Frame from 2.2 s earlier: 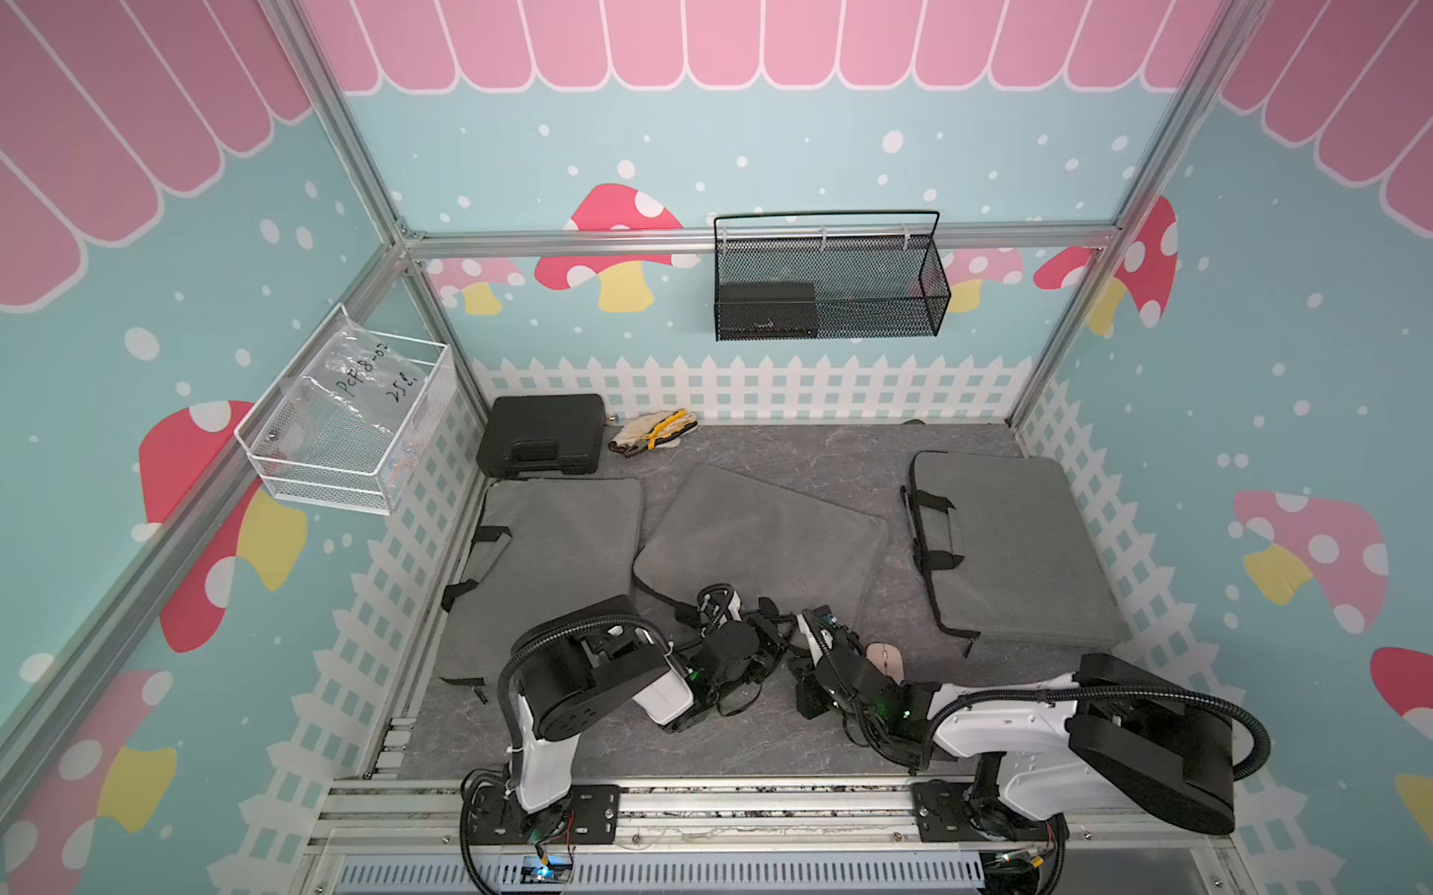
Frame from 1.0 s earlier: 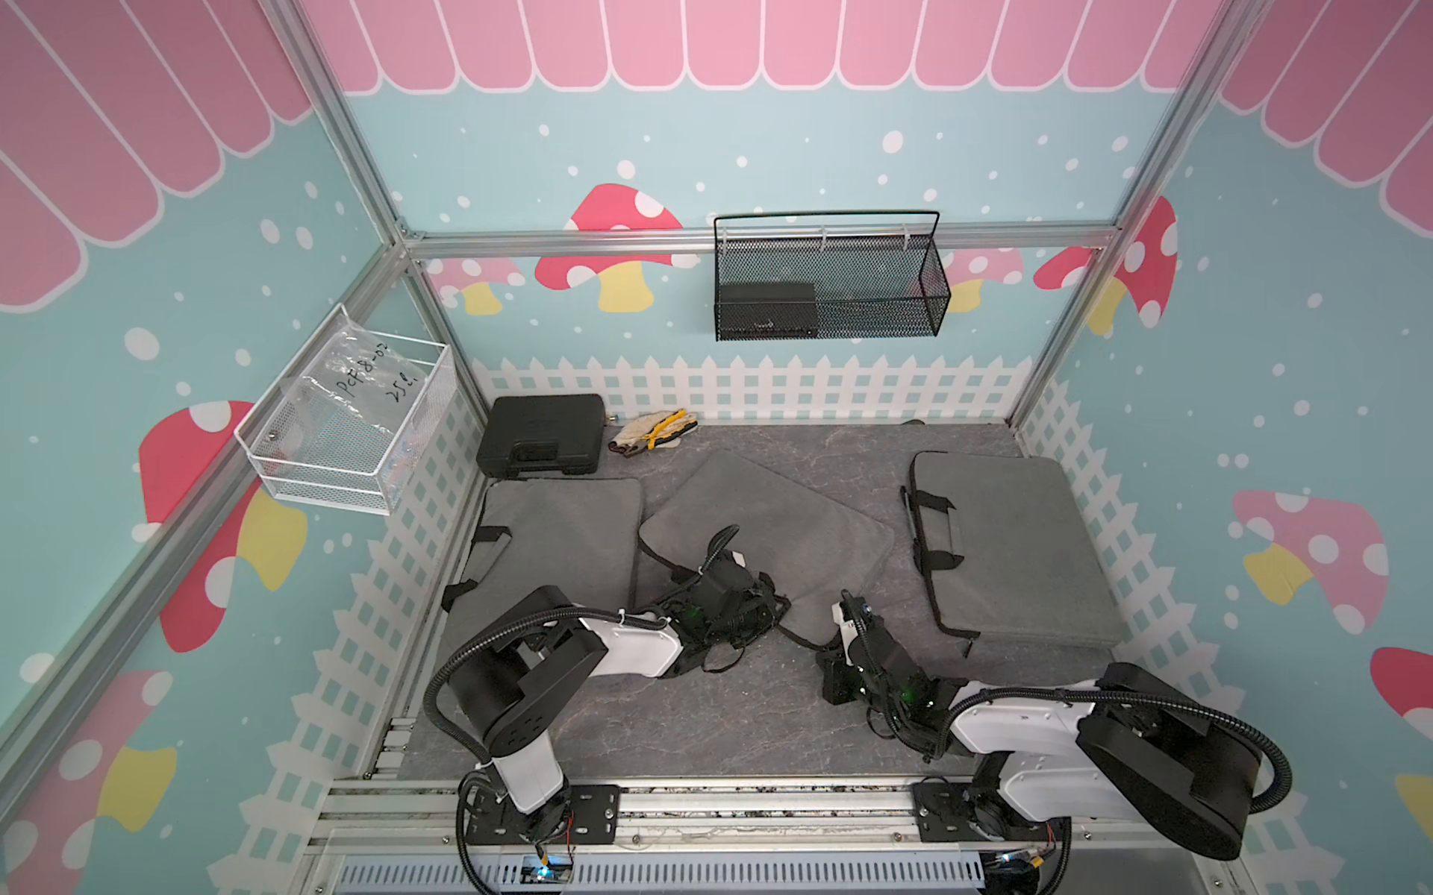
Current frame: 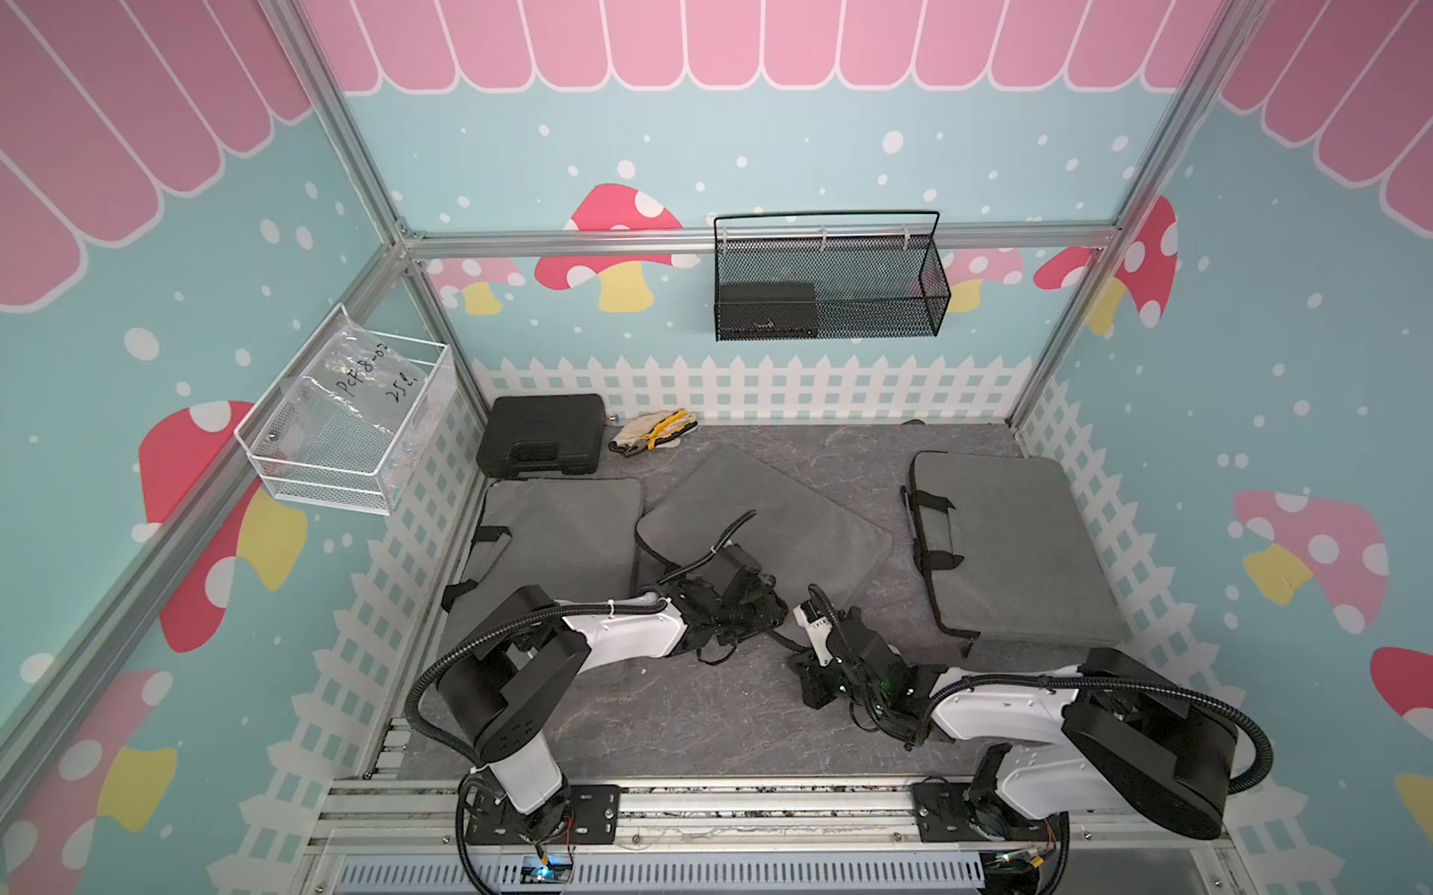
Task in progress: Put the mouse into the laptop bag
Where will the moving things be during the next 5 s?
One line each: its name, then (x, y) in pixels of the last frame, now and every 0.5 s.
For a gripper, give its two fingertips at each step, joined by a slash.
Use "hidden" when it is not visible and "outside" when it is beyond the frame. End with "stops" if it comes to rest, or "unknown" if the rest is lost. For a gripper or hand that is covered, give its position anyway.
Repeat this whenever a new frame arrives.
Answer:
grey laptop bag 1: (764, 535) (761, 537) (760, 540) (752, 543) (747, 547) (747, 554) (741, 562) (732, 574) (721, 570) (710, 562) (710, 562)
robot's left gripper: (763, 622)/(788, 611) (773, 647)/(796, 636) (783, 638)/(783, 637) (772, 639)/(773, 639) (767, 644)/(767, 643) (745, 657)/(766, 650) (680, 628)/(711, 609) (661, 627)/(692, 607) (637, 592)/(669, 569) (607, 575)/(641, 550) (683, 590)/(716, 579)
robot's right gripper: (791, 662)/(791, 662) (776, 662)/(776, 662) (785, 667)/(785, 666) (799, 657)/(803, 656) (813, 626)/(856, 621) (844, 560)/(884, 566) (829, 582)/(859, 583) (809, 634)/(839, 630) (781, 642)/(811, 636) (766, 638)/(801, 629) (830, 591)/(872, 588)

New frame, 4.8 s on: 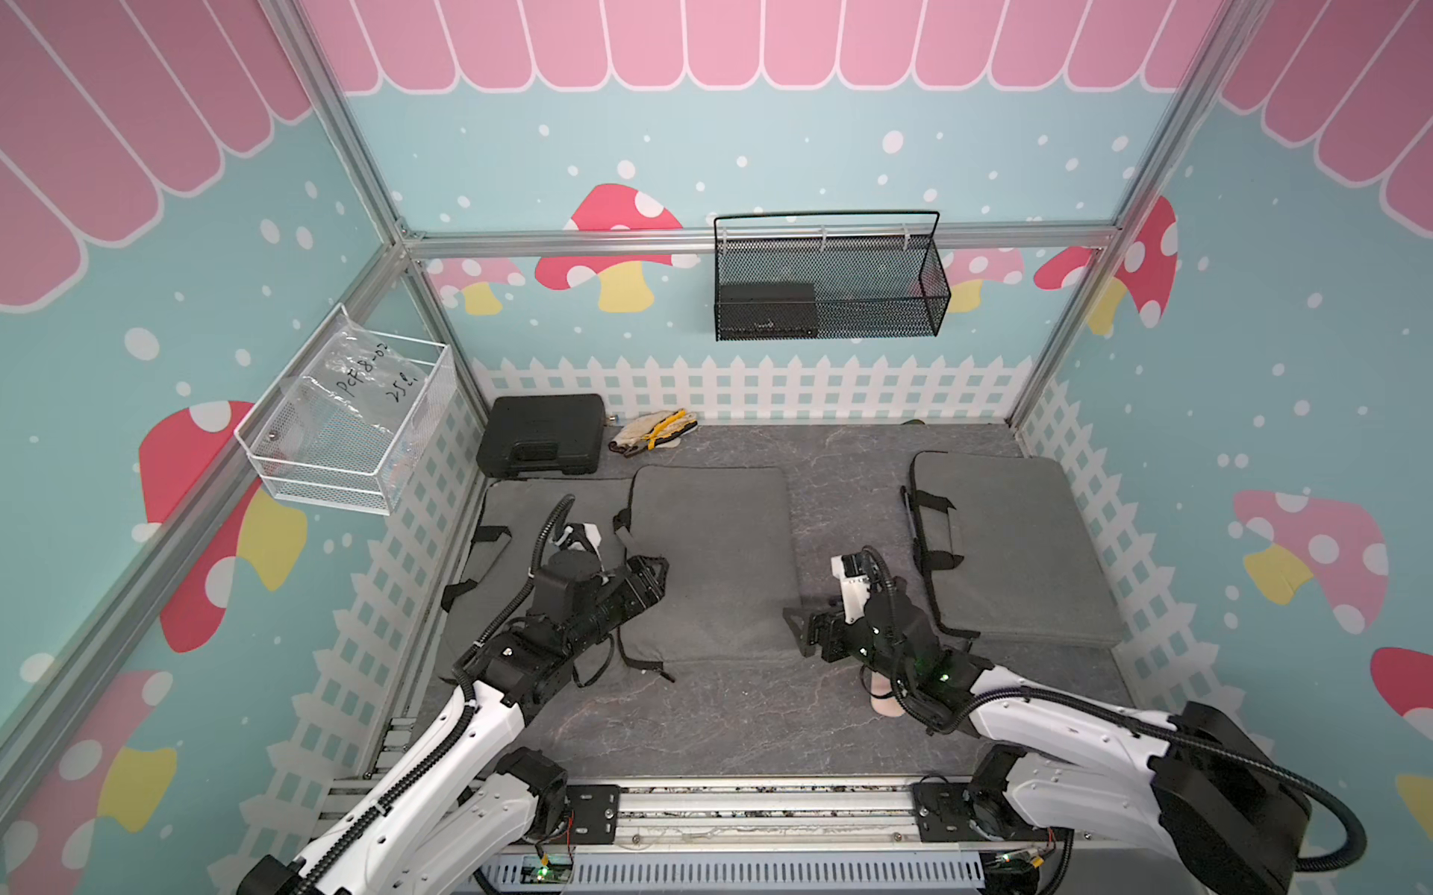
grey laptop bag 2: (1008, 546) (1008, 546) (1008, 546) (1008, 546) (1008, 546) (1008, 546) (1008, 546) (1008, 546) (970, 544) (940, 544) (929, 544)
robot's left gripper: (633, 583)/(666, 563) (766, 613)/(801, 610) (919, 624)/(950, 622) (949, 633)/(976, 627) (951, 636)/(976, 631) (916, 620)/(939, 614) (925, 613)/(953, 605) (945, 612)/(946, 612) (878, 579)/(878, 579) (848, 580)/(848, 580) (840, 588)/(840, 588)
robot's right gripper: (786, 611)/(827, 602) (873, 582)/(919, 587) (939, 577)/(991, 599) (974, 591)/(1021, 624) (974, 593)/(1015, 626) (968, 586)/(1006, 615) (968, 582)/(1007, 609) (967, 582)/(1005, 608) (920, 587)/(958, 601) (870, 596)/(904, 597) (851, 621)/(885, 622)

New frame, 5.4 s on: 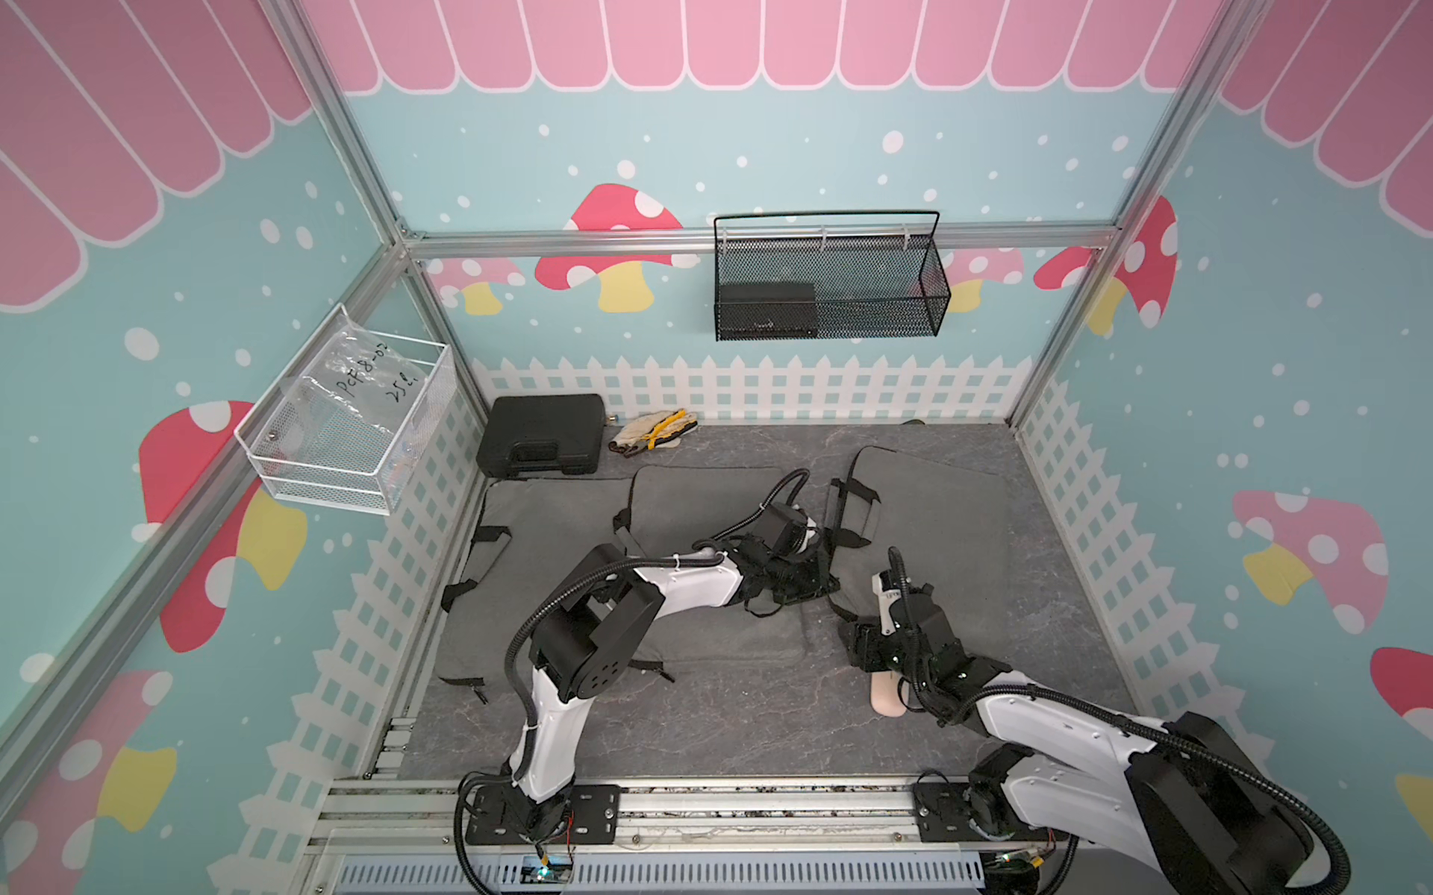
robot's left gripper: (838, 587)/(838, 587) (838, 588)/(838, 588) (839, 588)/(839, 588) (841, 589)/(841, 589) (844, 585)/(844, 585) (844, 584)/(845, 584) (848, 591)/(848, 591) (848, 593)/(848, 593) (849, 593)/(849, 593) (856, 601)/(856, 601) (864, 614)/(873, 610)

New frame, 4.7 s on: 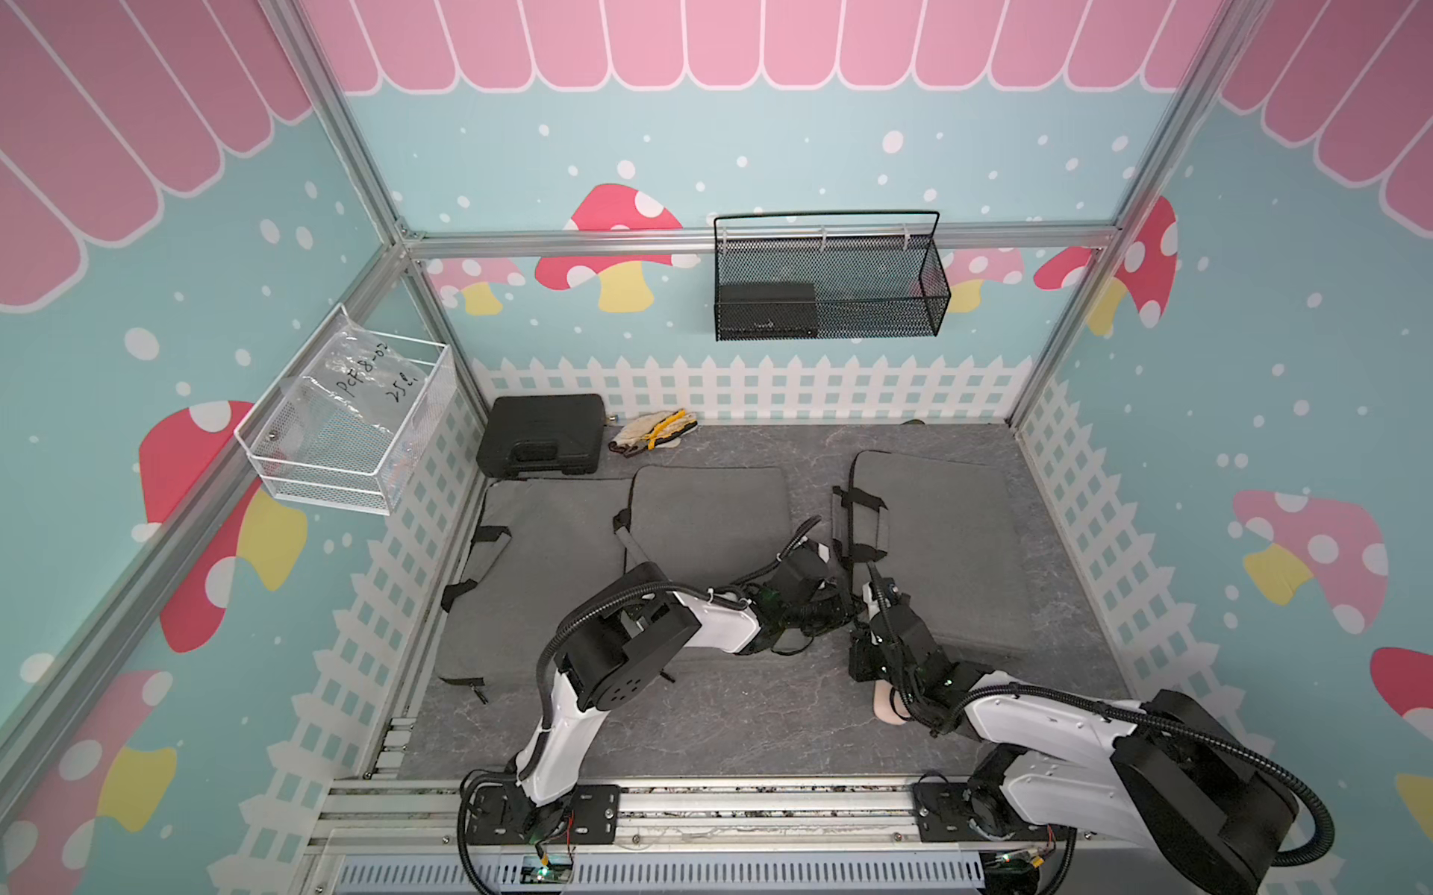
grey laptop bag 2: (934, 546) (932, 548) (934, 548) (945, 546) (947, 546) (930, 537) (901, 520) (925, 524) stops
robot's left gripper: (866, 607)/(866, 606) (858, 607)/(880, 597) (837, 566)/(861, 555) (855, 559)/(880, 550) (876, 547)/(876, 547) (870, 549)/(870, 548) (850, 565)/(857, 562) (837, 551)/(860, 540) (811, 542)/(833, 530) (826, 528)/(826, 528) (827, 526)/(827, 526)
robot's right gripper: (851, 637)/(852, 637) (850, 637)/(850, 637) (866, 633)/(866, 633) (885, 630)/(886, 631) (885, 633)/(885, 633) (886, 638)/(886, 638) (933, 622)/(934, 622) (992, 631)/(992, 632) (996, 636)/(996, 636) (981, 628)/(981, 629) (974, 641)/(974, 641)

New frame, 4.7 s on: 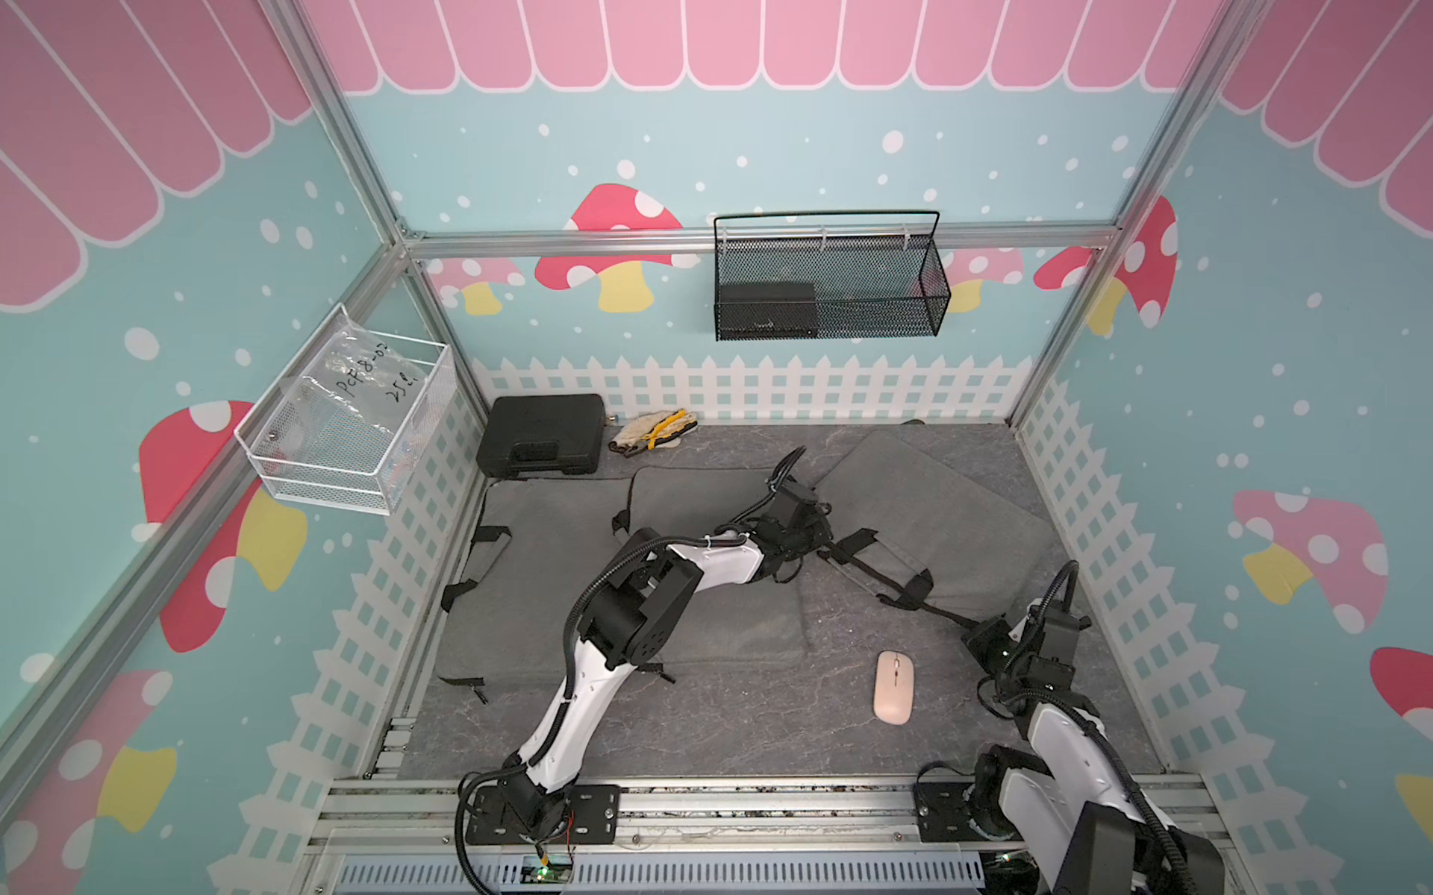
grey laptop bag 2: (931, 524) (930, 525) (929, 526) (929, 526) (928, 525) (931, 524) (950, 530) (961, 535) stops
robot's left gripper: (827, 527)/(827, 527) (827, 525)/(827, 525) (822, 514)/(822, 514) (822, 484)/(822, 484) (800, 516)/(835, 497) (875, 580)/(900, 571) (916, 570)/(919, 569) (894, 586)/(919, 578) (927, 616)/(946, 609) (939, 620)/(942, 618) (906, 608)/(920, 602)
robot's right gripper: (973, 629)/(973, 630) (968, 636)/(968, 636) (941, 641)/(942, 642) (938, 645)/(939, 645) (922, 642)/(922, 642) (927, 633)/(927, 634) (918, 636)/(918, 636) (918, 639)/(918, 639) (923, 634)/(923, 634) stops

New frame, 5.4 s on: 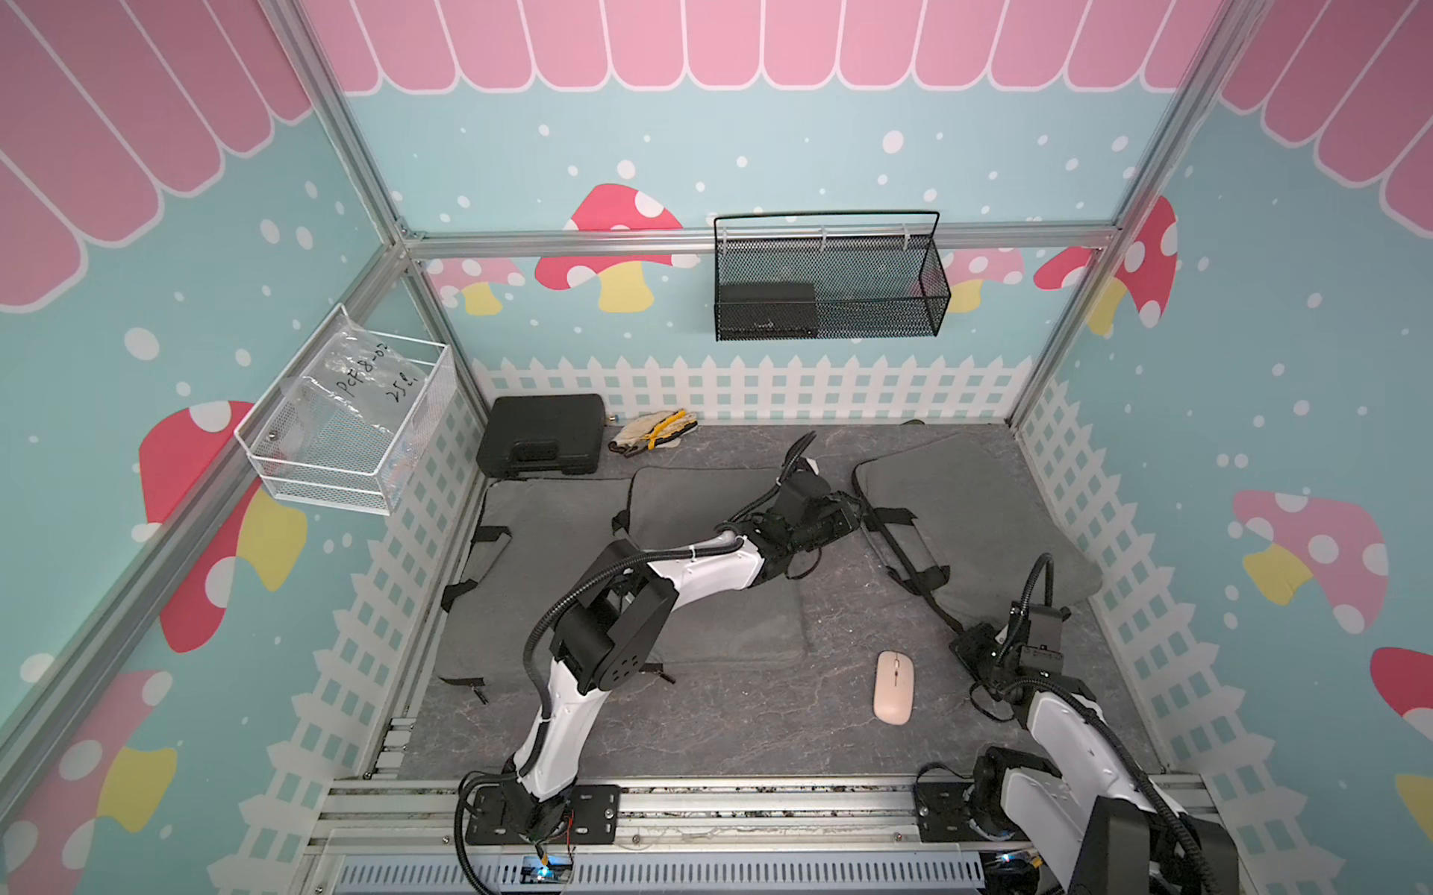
grey laptop bag 2: (972, 526) (974, 528) (973, 528) (965, 529) (950, 527) (939, 521) (936, 521) (938, 523) (935, 521) (925, 521) (918, 521)
robot's left gripper: (848, 516)/(866, 506) (841, 521)/(867, 510) (870, 514)/(876, 511) (865, 519)/(865, 519) (854, 518)/(854, 518) (839, 539)/(850, 534) (821, 531)/(846, 517) (832, 525)/(832, 525) (827, 517)/(827, 517) (808, 497)/(809, 496) (807, 494)/(807, 494)
robot's right gripper: (961, 645)/(961, 645) (963, 652)/(963, 653) (960, 648)/(960, 649) (946, 650)/(947, 650) (922, 641)/(922, 641) (977, 618)/(977, 619) (989, 627)/(989, 628) (988, 633)/(988, 634) (949, 621)/(949, 622) (939, 623)/(939, 623) (929, 640)/(930, 640)

